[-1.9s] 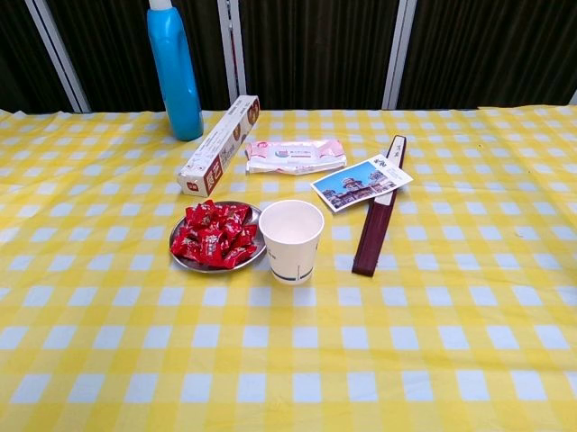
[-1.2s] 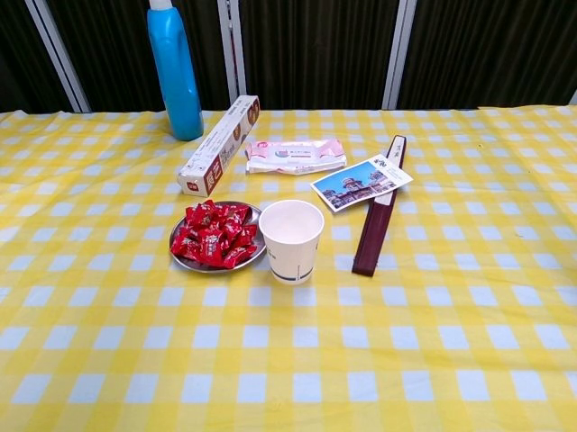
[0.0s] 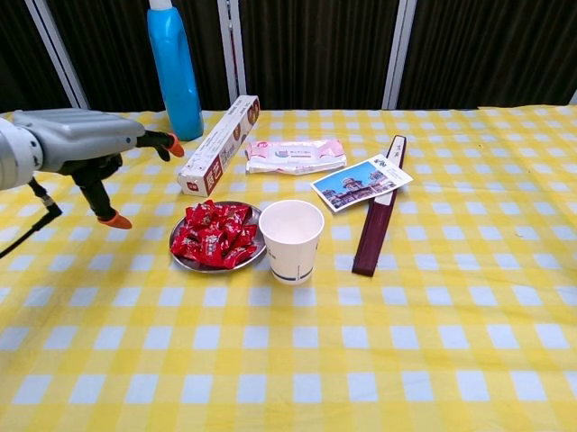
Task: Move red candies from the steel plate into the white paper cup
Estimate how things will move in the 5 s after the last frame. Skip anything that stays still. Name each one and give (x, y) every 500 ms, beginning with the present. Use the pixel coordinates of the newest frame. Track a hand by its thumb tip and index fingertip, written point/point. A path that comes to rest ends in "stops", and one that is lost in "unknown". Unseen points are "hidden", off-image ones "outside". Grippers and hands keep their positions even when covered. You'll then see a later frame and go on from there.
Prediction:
red wrapped candy: (211, 246) (211, 246) (215, 243) (210, 232) (204, 210) (213, 182) (264, 173) (307, 207) hidden hidden hidden
red wrapped candy: (242, 238) (242, 238) (245, 238) (239, 242) (236, 244) (233, 244) stops
red wrapped candy: (188, 249) (191, 250) (207, 255) (211, 255) (206, 257) stops
five-fingered robot hand: (131, 226)/(183, 155) (174, 246)/(212, 194) (197, 254)/(225, 214) (200, 248)/(216, 220) (202, 222)/(212, 203) (214, 191)/(221, 176) (264, 181)/(272, 165) (302, 218)/(318, 190) (264, 196)/(287, 155) (213, 226)/(242, 182) (186, 253)/(223, 211)

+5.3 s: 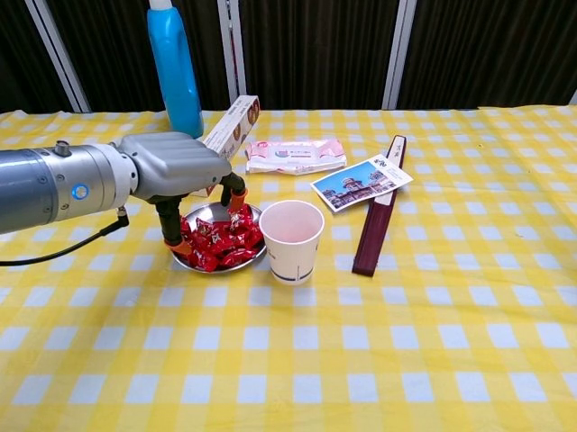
red wrapped candy: (202, 239) (202, 239) (202, 239) (203, 236) (203, 236) (203, 238) (201, 236) (199, 213) (222, 183) (278, 181) (310, 208)
red wrapped candy: (238, 257) (238, 257) (238, 257) (236, 258) (235, 258) (241, 257) (246, 253) stops
red wrapped candy: (229, 243) (229, 243) (229, 243) (230, 244) (231, 244) (234, 241) (239, 239) stops
red wrapped candy: (203, 259) (203, 259) (206, 260) (207, 258) (202, 258) (205, 259) (211, 260) (215, 261) stops
five-fingered robot hand: (191, 251)/(234, 212) (189, 257)/(233, 223) (196, 265)/(235, 234) (196, 261)/(233, 230) (190, 257)/(225, 225) (197, 251)/(222, 230) (202, 243)/(215, 230) (202, 218)/(210, 208) (225, 187)/(232, 177) (280, 185)/(287, 175) (310, 215)/(320, 202)

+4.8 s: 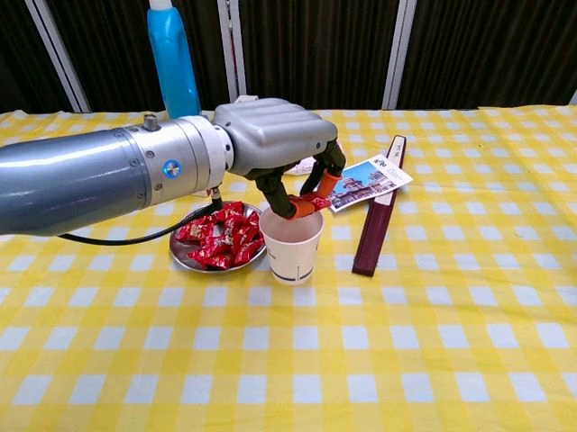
red wrapped candy: (311, 203) (309, 217) (290, 245) (290, 245) (290, 245) (289, 245) (289, 245) (289, 245) (289, 245) (289, 245) hidden
red wrapped candy: (248, 251) (248, 251) (248, 251) (248, 251) (248, 251) (248, 252) (256, 266) (260, 271) stops
red wrapped candy: (234, 225) (234, 225) (234, 225) (234, 225) (234, 225) (225, 229) (216, 227) (209, 200) (236, 177) (278, 189) (283, 228)
red wrapped candy: (242, 238) (242, 238) (242, 238) (242, 238) (242, 238) (233, 240) (229, 245) (225, 219) (252, 196) (295, 210) (302, 235)
red wrapped candy: (216, 246) (216, 246) (216, 246) (216, 246) (217, 246) (215, 248) (218, 252) (224, 253) stops
five-fingered robot hand: (314, 207)/(321, 196) (306, 226)/(318, 210) (288, 221)/(316, 191) (217, 220)/(261, 175) (201, 256)/(241, 216) (209, 264)/(244, 229) (205, 248)/(226, 225) (207, 213)/(217, 198) (238, 190)/(246, 176) (280, 202)/(289, 187) (285, 214)/(293, 200)

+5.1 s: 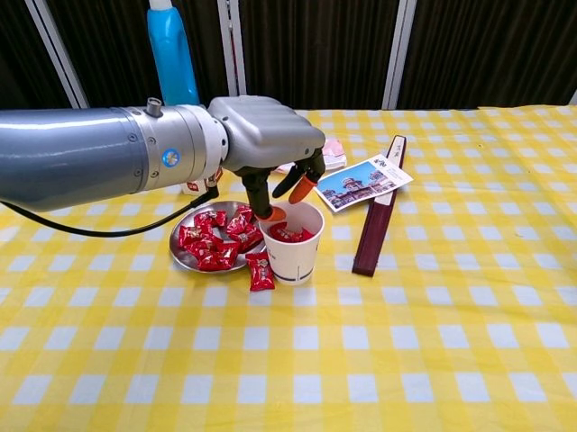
red wrapped candy: (213, 261) (213, 261) (213, 261) (213, 261) (213, 259) (209, 243) (224, 211) (271, 195) (296, 221) stops
five-fingered robot hand: (285, 215)/(292, 202) (249, 202)/(271, 179) (196, 231)/(223, 201) (186, 261)/(211, 232) (199, 267)/(213, 247) (205, 249)/(208, 236) (220, 217)/(221, 204) (265, 199)/(268, 184) (279, 215)/(292, 193) (251, 210)/(273, 184) (205, 234)/(226, 214)

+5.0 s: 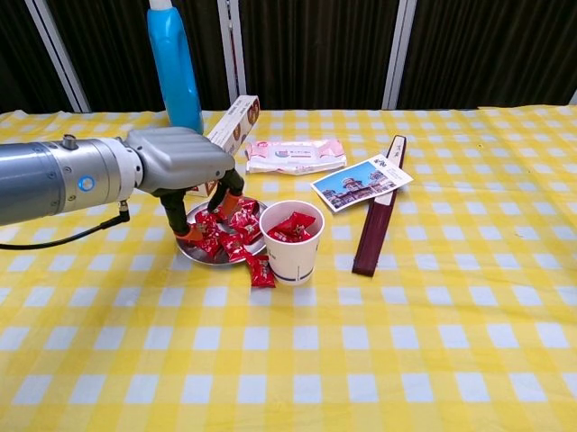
red wrapped candy: (234, 247) (234, 248) (230, 255) (224, 210) (263, 185) (297, 217) (300, 222) stops
five-fingered robot hand: (202, 236)/(223, 216) (221, 258)/(244, 239) (220, 257)/(228, 247) (217, 212)/(221, 200) (255, 189)/(261, 177) (287, 231)/(306, 210) (242, 193)/(272, 161) (210, 214)/(240, 197) (220, 234)/(247, 233) (236, 249)/(260, 257) (236, 257)/(254, 268)

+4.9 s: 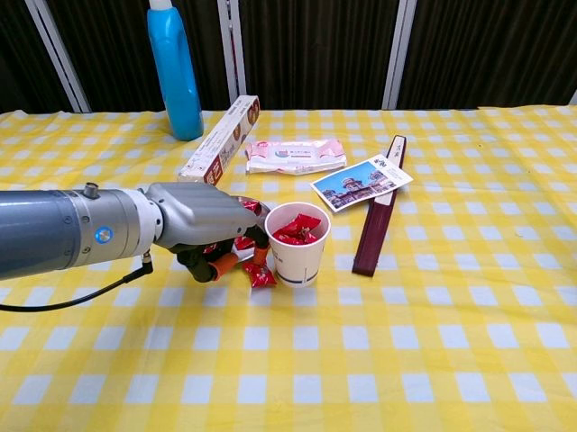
red wrapped candy: (260, 274) (255, 283) (255, 283) (255, 283) (255, 283) (254, 285) (244, 282) (224, 234) (267, 196) (301, 225) (303, 233)
five-fingered robot hand: (237, 257)/(258, 266) (232, 255)/(237, 273) (218, 265)/(239, 252) (229, 279)/(247, 260) (242, 289)/(258, 272) (244, 288)/(255, 276) (236, 282)/(243, 274) (217, 232)/(221, 225) (259, 194)/(263, 187) (294, 224)/(305, 207) (269, 196)/(291, 161)

